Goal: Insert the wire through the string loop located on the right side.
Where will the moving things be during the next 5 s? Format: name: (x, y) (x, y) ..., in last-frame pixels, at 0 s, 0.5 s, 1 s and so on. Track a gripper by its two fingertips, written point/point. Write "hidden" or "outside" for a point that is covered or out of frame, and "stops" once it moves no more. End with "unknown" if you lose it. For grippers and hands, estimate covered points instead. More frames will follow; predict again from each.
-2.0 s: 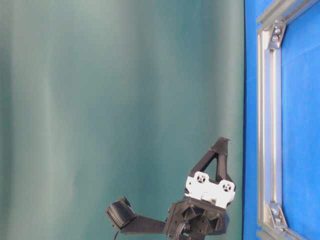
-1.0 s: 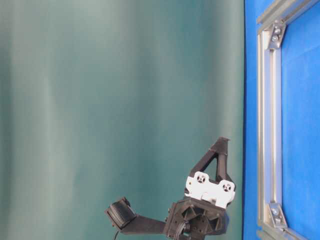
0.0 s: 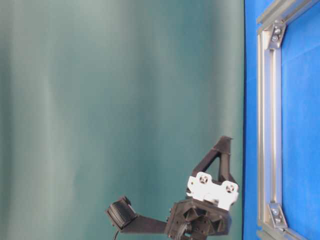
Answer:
left gripper: (229, 137)/(227, 137) (273, 134)/(271, 134) outside outside outside (302, 2)/(295, 4) (314, 0)/(286, 12) outside outside outside outside

